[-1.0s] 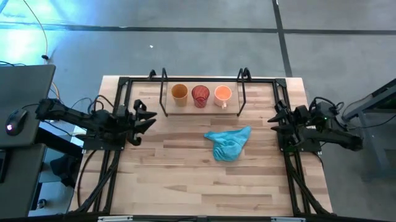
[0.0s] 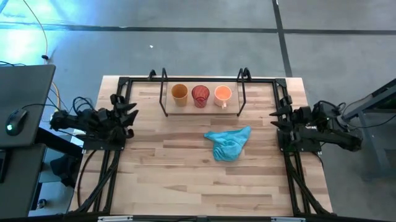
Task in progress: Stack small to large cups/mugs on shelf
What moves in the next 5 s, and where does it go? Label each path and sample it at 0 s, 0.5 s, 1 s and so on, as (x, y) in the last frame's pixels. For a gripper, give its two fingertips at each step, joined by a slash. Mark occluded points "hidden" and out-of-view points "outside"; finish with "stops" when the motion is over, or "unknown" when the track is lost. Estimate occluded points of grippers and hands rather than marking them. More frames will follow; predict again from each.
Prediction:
robot's left gripper: (136, 104)/(138, 110) (143, 103)/(144, 109) (149, 105)/(150, 110) (151, 108)/(151, 113) (152, 112)/(152, 117) (157, 119)/(157, 124) stops
robot's right gripper: (271, 122)/(269, 116) (270, 117)/(270, 110) (269, 115)/(269, 109) (266, 117)/(265, 111) (267, 117)/(266, 111) (266, 118)/(265, 112) (264, 121)/(263, 115) (259, 121)/(257, 116) (261, 118)/(260, 113) (258, 116)/(257, 111) (249, 130)/(248, 124)

